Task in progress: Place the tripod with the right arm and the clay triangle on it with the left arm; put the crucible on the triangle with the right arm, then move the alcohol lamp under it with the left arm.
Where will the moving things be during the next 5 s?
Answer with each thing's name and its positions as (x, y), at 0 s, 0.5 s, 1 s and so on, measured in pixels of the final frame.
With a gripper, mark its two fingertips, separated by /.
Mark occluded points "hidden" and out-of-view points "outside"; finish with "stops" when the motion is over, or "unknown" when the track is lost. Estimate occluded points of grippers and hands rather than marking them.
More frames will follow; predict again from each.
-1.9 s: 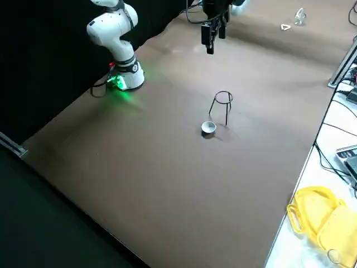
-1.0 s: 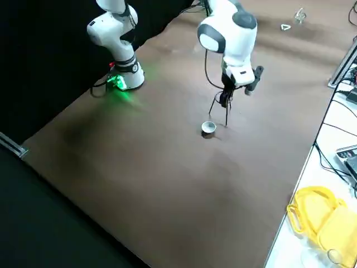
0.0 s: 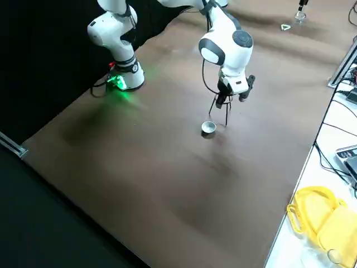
black wire tripod: (221, 106) (227, 98) (234, 88) (246, 57) (251, 49) (255, 42) (254, 42) stops
robot's left gripper: (301, 9)/(306, 4) (301, 10)/(306, 5) (301, 10)/(305, 5) (295, 16)/(298, 11) (294, 16)/(298, 10) (293, 13)/(298, 8) (287, 20)/(290, 15) (287, 26)/(289, 23) stops
robot's right gripper: (219, 107)/(222, 102) (221, 104)/(222, 103) (232, 88)/(233, 87) (244, 54)/(245, 54) (252, 39)/(252, 39) (253, 39)/(254, 38) (251, 39)/(252, 39) (251, 40)/(251, 40) (250, 41)/(258, 36) (256, 39)/(264, 34) (258, 42)/(266, 35)

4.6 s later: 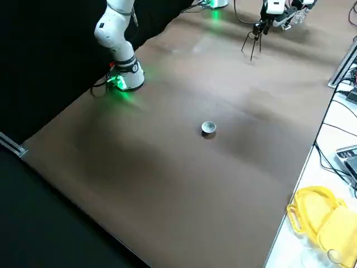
white clay triangle: (286, 27) (286, 27) (287, 26) (288, 25) (297, 12) (286, 14) (272, 18) (259, 23) (259, 27) (258, 31) (257, 32)
robot's left gripper: (287, 24)/(289, 21) (286, 25)/(288, 23) (285, 26)/(286, 24) (290, 24)/(290, 23) (297, 10)/(297, 9) (285, 4)/(285, 4) (263, 17)/(264, 16) (259, 21)/(260, 21) (258, 26)/(259, 26) (259, 29)/(260, 28) (259, 30)/(259, 29)
robot's right gripper: (257, 40)/(265, 34) (257, 44)/(265, 37) (245, 54)/(252, 44) (222, 68)/(231, 54) (216, 61)/(225, 47) (216, 59)/(225, 45) (214, 61)/(222, 47) (212, 62)/(220, 49) (207, 72)/(216, 58) (202, 96)/(212, 82) (194, 107)/(204, 93)

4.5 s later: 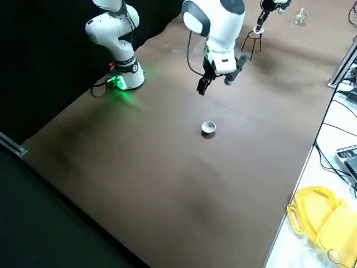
white ceramic crucible: (209, 128) (209, 128) (209, 128) hidden hidden hidden hidden hidden hidden hidden (259, 23)
robot's left gripper: (259, 29)/(260, 28) (259, 30)/(259, 29) (257, 30)/(258, 29) (259, 30)/(260, 28) (281, 10)/(283, 4) outside outside outside outside outside/(317, 1) (302, 6)/(314, 9)
robot's right gripper: (202, 95)/(212, 81) (194, 106)/(204, 92) (190, 111)/(199, 98) (194, 125)/(200, 116) (200, 130)/(204, 124) (204, 131)/(207, 126) (206, 134)/(209, 129) (206, 133)/(208, 130) (209, 130)/(209, 129) (230, 81)/(231, 80) (250, 35)/(251, 34)

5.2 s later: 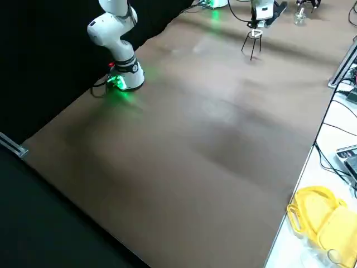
white ceramic crucible: (259, 23) (257, 27) (257, 30) (257, 31) (257, 31) (257, 31) hidden hidden hidden (257, 31) (257, 31)
glass alcohol lamp: (300, 18) (300, 18) (300, 18) (300, 18) (298, 18) (296, 19) (287, 25) (279, 30) (271, 35) (267, 39) (268, 42)
robot's left gripper: (300, 8)/(313, 11) (296, 15)/(309, 16) (294, 18)/(307, 20) (293, 19)/(305, 21) (292, 19)/(303, 22) (290, 21)/(301, 24) (283, 25)/(293, 28) (271, 29)/(281, 34) (265, 36)/(276, 40) (261, 39)/(272, 43) (262, 41)/(273, 45)
robot's right gripper: (254, 28)/(255, 28) (254, 26)/(255, 26) (253, 30)/(253, 30) (254, 34)/(255, 33) (254, 35)/(255, 33) (254, 37)/(260, 28) (258, 45)/(266, 36) (249, 56)/(256, 43) (246, 48)/(255, 33) (227, 30)/(236, 16) (220, 17)/(227, 4)

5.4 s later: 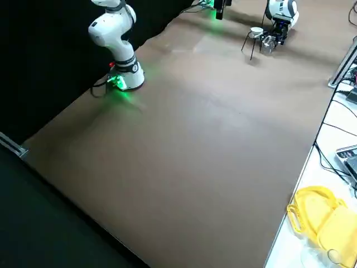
glass alcohol lamp: (268, 45) (270, 45) (270, 45) (270, 45) (270, 45) (270, 45) (268, 46) (265, 48) (263, 49) stops
robot's left gripper: (263, 41)/(275, 45) (266, 40)/(279, 44) (267, 39)/(280, 43) (271, 32)/(284, 37) (269, 34)/(281, 39) (270, 37)/(280, 41) (268, 39)/(277, 43) (264, 42)/(273, 46) (262, 44)/(272, 48) (261, 44)/(271, 49) (259, 45)/(270, 49)

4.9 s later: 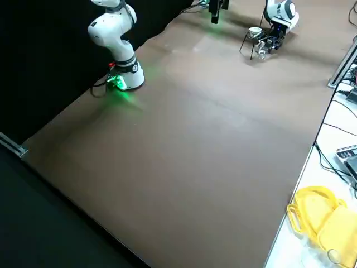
robot's left gripper: (260, 45)/(270, 49) (259, 45)/(270, 49) (265, 42)/(277, 48) (281, 27)/(293, 34) (298, 1)/(309, 10) outside outside outside outside stops
robot's right gripper: (215, 23)/(224, 10) (215, 23)/(225, 10) (216, 22)/(225, 9) (216, 22)/(225, 9) (216, 22)/(225, 9) (218, 20)/(226, 8) (215, 23)/(224, 10) (213, 19)/(223, 6) (214, 17)/(223, 4) (232, 12)/outside (248, 18)/(253, 7)

